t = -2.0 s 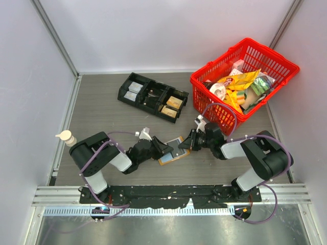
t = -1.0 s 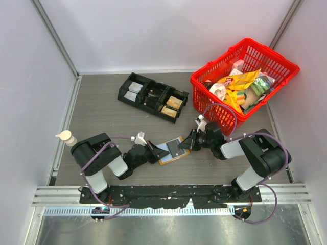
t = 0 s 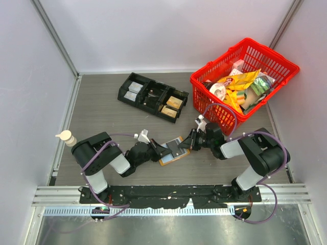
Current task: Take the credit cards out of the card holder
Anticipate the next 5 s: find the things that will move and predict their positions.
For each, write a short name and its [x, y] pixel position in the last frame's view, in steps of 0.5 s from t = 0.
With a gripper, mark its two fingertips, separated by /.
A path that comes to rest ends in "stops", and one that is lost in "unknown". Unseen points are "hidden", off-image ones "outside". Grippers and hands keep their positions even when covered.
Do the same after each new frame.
black credit card: [175, 149] [175, 149] [174, 148] [171, 149] [167, 151] [165, 152] [165, 150] [168, 142] [171, 139] [169, 146] [166, 141]
robot's left gripper: [171, 151]/[171, 150] [171, 150]/[172, 150] [173, 149]/[174, 148] [171, 150]/[171, 150] [167, 153]/[167, 153] [164, 154]/[164, 154] [163, 153]/[163, 153] [166, 145]/[166, 145] [169, 141]/[169, 141] [166, 148]/[166, 148] [166, 149]/[166, 149]
robot's right gripper: [180, 145]/[180, 146] [180, 145]/[180, 145] [180, 145]/[180, 145] [179, 145]/[179, 145] [179, 145]/[179, 145] [181, 145]/[182, 146] [181, 146]/[189, 147] [181, 147]/[188, 144] [176, 142]/[180, 132] [174, 145]/[175, 137] [172, 146]/[172, 146]

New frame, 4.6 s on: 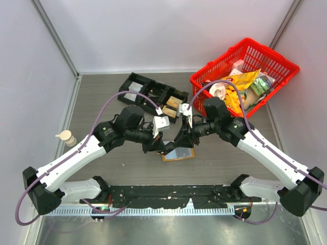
black credit card: [168, 148] [165, 138] [164, 118] [162, 94] [156, 92] hidden hidden [154, 93] stops
robot's left gripper: [166, 149]/[166, 149] [164, 145]/[165, 147] [113, 104]/[133, 108] [87, 107]/[108, 103] [85, 108]/[106, 102] [86, 107]/[108, 102] [91, 107]/[112, 103] [119, 106]/[137, 105] [158, 137]/[172, 138] [163, 147]/[171, 147] [164, 152]/[169, 152]
robot's right gripper: [174, 145]/[174, 141] [172, 145]/[172, 144] [167, 113]/[167, 112] [160, 93]/[160, 93] [150, 95]/[150, 95] [147, 99]/[151, 100] [151, 101]/[161, 103] [174, 123]/[186, 123] [184, 144]/[191, 144] [183, 146]/[188, 146] [181, 148]/[186, 148]

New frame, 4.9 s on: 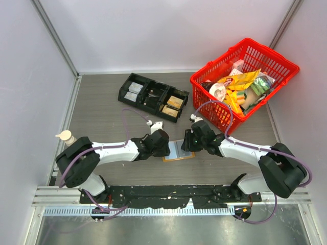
orange card holder: [177, 151] [176, 151] [175, 152] [174, 153] [174, 153] [174, 152] [172, 153] [170, 154] [172, 153] stops
robot's left gripper: [164, 152]/[170, 152] [162, 155]/[166, 154] [159, 157]/[163, 155] [159, 157]/[163, 155] [160, 157]/[164, 156] [160, 157]/[164, 156] [159, 157]/[164, 155] [151, 155]/[161, 151] [149, 158]/[159, 155] [153, 158]/[160, 155] [153, 158]/[160, 156]
robot's right gripper: [182, 148]/[186, 148] [178, 149]/[183, 149] [176, 150]/[186, 148] [176, 152]/[185, 150] [177, 153]/[183, 151] [173, 153]/[181, 150] [169, 152]/[180, 148] [168, 149]/[180, 145] [168, 152]/[181, 148] [170, 153]/[181, 149] [173, 152]/[185, 148]

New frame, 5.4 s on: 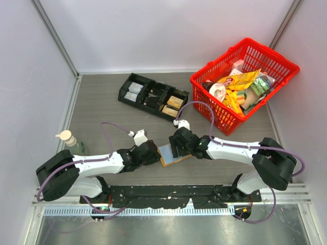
robot's left gripper: [153, 158]/[160, 156] [154, 158]/[160, 156] [154, 158]/[160, 156] [154, 158]/[160, 156] [154, 158]/[160, 156] [154, 158]/[162, 155] [146, 156]/[155, 152] [160, 150]/[167, 147] [167, 152]/[173, 149] [170, 153]/[176, 149] [173, 152]/[177, 150]
robot's right gripper: [173, 152]/[184, 148] [173, 152]/[185, 148] [174, 153]/[183, 150] [171, 154]/[181, 150] [168, 154]/[179, 150] [165, 156]/[178, 151] [167, 151]/[179, 147] [179, 144]/[182, 144] [180, 149]/[181, 149] [177, 150]/[178, 150] [177, 150]/[178, 150]

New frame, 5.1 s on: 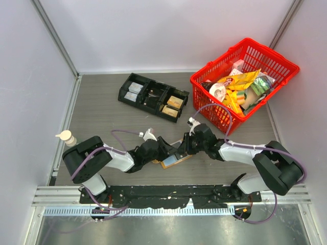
robot's left gripper: [173, 153]/[177, 150] [173, 153]/[177, 150] [172, 153]/[177, 150] [172, 152]/[174, 151] [172, 150]/[173, 150] [172, 152]/[175, 150] [170, 152]/[170, 152] [167, 154]/[171, 151] [169, 153]/[173, 149] stops
robot's right gripper: [178, 150]/[179, 150] [184, 146]/[186, 146] [182, 149]/[183, 149] [182, 150]/[183, 150] [182, 150]/[182, 150] [182, 150]/[182, 150] [182, 150]/[183, 150] [183, 151]/[184, 151] [183, 148]/[185, 148] [182, 149]/[183, 149] [182, 149]/[183, 149]

